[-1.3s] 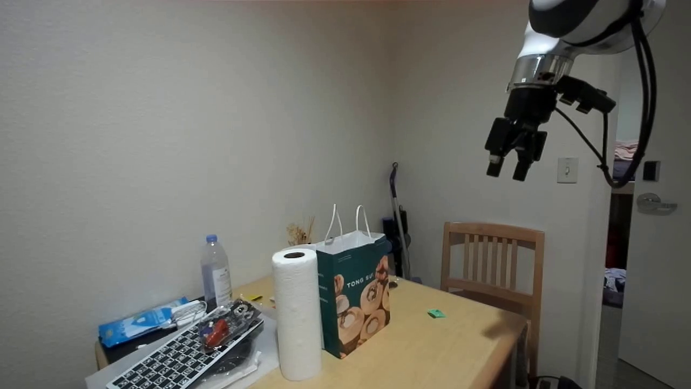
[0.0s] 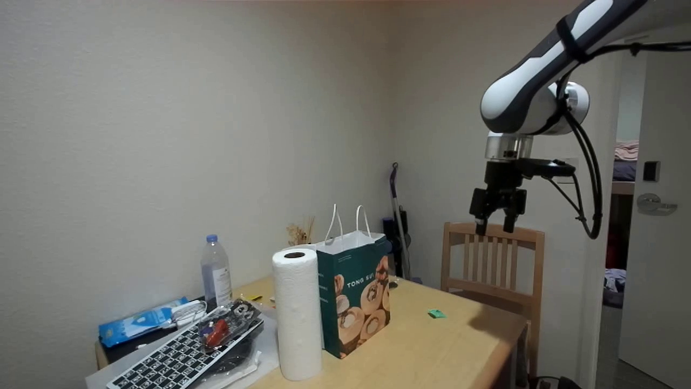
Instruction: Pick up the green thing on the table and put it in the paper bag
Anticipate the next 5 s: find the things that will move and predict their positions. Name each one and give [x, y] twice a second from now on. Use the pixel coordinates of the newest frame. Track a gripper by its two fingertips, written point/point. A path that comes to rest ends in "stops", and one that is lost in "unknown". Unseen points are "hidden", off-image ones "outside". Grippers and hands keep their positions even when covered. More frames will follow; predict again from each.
gripper: [507, 232]/[482, 235] [505, 234]/[480, 237] [515, 270]/[495, 283] [510, 276]/[492, 290] [493, 284]/[483, 300] [483, 288]/[476, 306] [463, 284]/[464, 303] [449, 285]/[454, 304] [431, 291]/[441, 309] [436, 304]/[448, 320] [441, 308]/[447, 315]

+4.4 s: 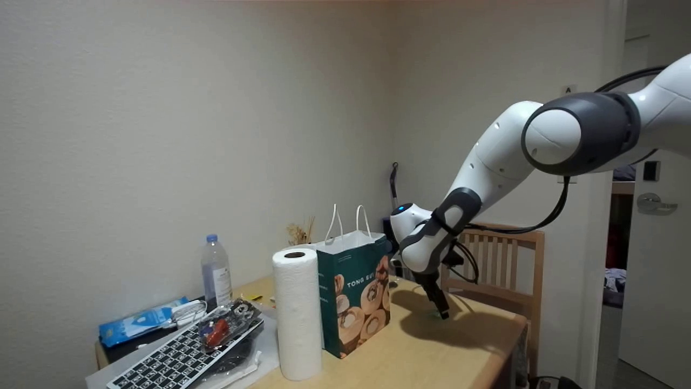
small green packet: [436, 314] [437, 314] [438, 311] [414, 289] [388, 256] [375, 226] [373, 228] [369, 229] [370, 234] [370, 240] hidden
gripper: [433, 300]/[445, 316] [440, 307]/[447, 317] [444, 308]/[445, 310] [424, 289]/[425, 290] [385, 247]/[385, 249] [378, 225]/[379, 227] [377, 228]/[377, 230] [372, 228]/[373, 230] [373, 233]/[374, 236] [366, 233]/[369, 241] [362, 218]/[370, 238]

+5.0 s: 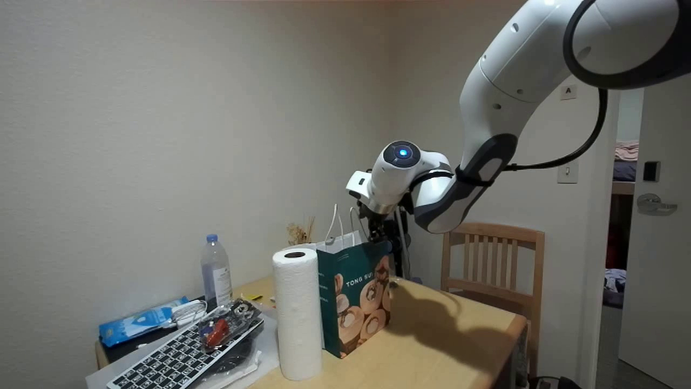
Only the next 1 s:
gripper: [362, 218]/[370, 238] [359, 193]/[365, 219] [358, 164]/[362, 191]

